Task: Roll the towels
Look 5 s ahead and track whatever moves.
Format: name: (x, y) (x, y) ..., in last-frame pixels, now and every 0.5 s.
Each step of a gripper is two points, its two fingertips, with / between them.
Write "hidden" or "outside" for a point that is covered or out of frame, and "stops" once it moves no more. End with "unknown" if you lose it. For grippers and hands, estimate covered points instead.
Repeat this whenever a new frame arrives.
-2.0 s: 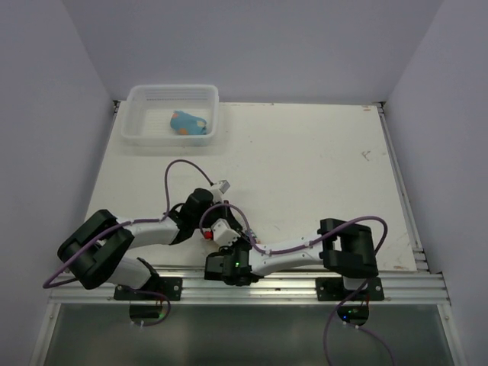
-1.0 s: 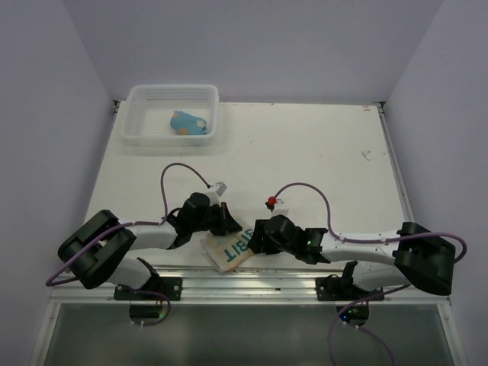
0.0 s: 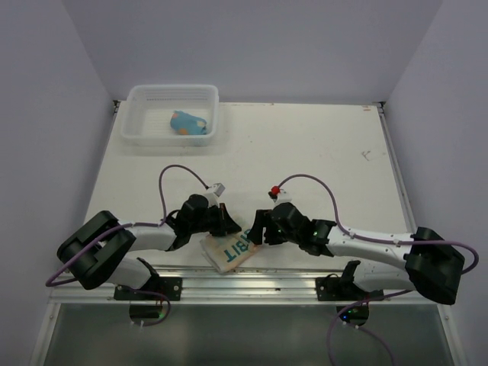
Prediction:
robot's left gripper: (240, 229)/(240, 229) (240, 229)/(240, 229) (243, 225)/(243, 225) (245, 211)/(245, 211) (241, 223)/(241, 223) (238, 231)/(238, 231) (235, 234)/(235, 234) (234, 235)/(234, 235) (232, 238)/(232, 238) (231, 233)/(231, 233) (230, 220)/(230, 220)
robot's right gripper: (248, 237)/(263, 235) (247, 243)/(255, 242) (255, 239)/(259, 238) (253, 239)/(257, 237) (249, 243)/(252, 241) (247, 247)/(254, 241) (242, 234)/(257, 227) (240, 244)/(255, 240) (241, 249)/(253, 245) (247, 245)/(252, 244) (242, 243)/(246, 241)

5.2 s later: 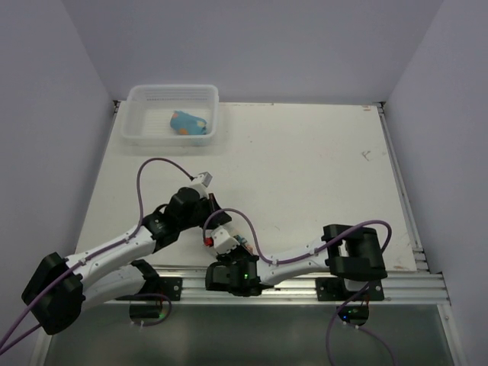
cream towel with teal lettering: (231, 243) (230, 248) hidden (230, 253) (229, 253) (227, 250) (223, 235) (223, 234) (223, 233) (223, 237) (223, 239)
robot's left gripper: (230, 218)/(230, 218) (227, 234)/(227, 234) (225, 237)/(225, 237) (225, 237)/(225, 237) (224, 238)/(224, 238) (225, 235)/(226, 235) (229, 210)/(231, 209) (227, 226)/(229, 225) (225, 232)/(227, 231) stops
robot's right gripper: (237, 247)/(241, 244) (234, 249)/(238, 246) (229, 257)/(241, 246) (230, 245)/(245, 236) (229, 255)/(244, 248) (231, 254)/(237, 250) (231, 242)/(237, 238) (227, 242)/(233, 238) (225, 248)/(238, 240) (224, 247)/(241, 238) (227, 252)/(241, 249)

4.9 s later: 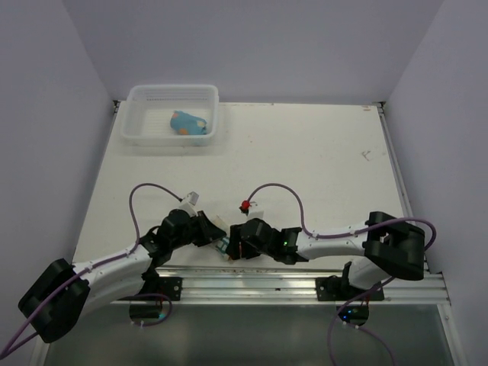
cream towel with teal lettering: (223, 239) (223, 240) (219, 241) (219, 239) (216, 239) (213, 238) (211, 236) (210, 235) (200, 213) (182, 174) (164, 136)
robot's left gripper: (223, 234)/(225, 234) (221, 234)/(223, 233) (212, 230)/(227, 224) (195, 230)/(215, 222) (196, 235)/(218, 226) (198, 234)/(220, 223) (203, 234)/(221, 224) (211, 232)/(220, 227) (204, 224)/(213, 222) (184, 141)/(193, 139) (153, 110)/(160, 105)
robot's right gripper: (227, 251)/(242, 247) (230, 252)/(234, 251) (226, 251)/(230, 249) (226, 247)/(231, 246) (223, 246)/(228, 244) (219, 247)/(224, 245) (216, 245)/(221, 244) (215, 246)/(229, 242) (233, 248)/(255, 240) (251, 236)/(274, 230) (249, 228)/(272, 223)

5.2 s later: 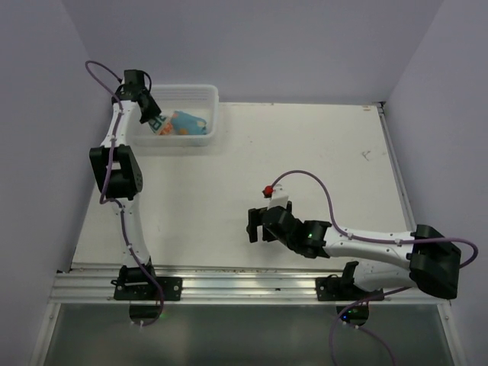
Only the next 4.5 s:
robot's left gripper: (151, 119)/(158, 114) (153, 129)/(159, 125) (148, 132)/(159, 124) (146, 133)/(161, 123) (144, 130)/(161, 119) (141, 124)/(158, 112) (132, 110)/(159, 101) (161, 158)/(188, 156) (156, 162)/(183, 161) (153, 163)/(181, 161)
robot's right gripper: (248, 228)/(271, 222) (242, 229)/(265, 223) (238, 227)/(260, 222) (234, 227)/(256, 221) (233, 226)/(254, 220) (231, 223)/(253, 217) (238, 184)/(264, 181) (290, 175)/(319, 176) (301, 181)/(331, 182) (296, 188)/(325, 189)

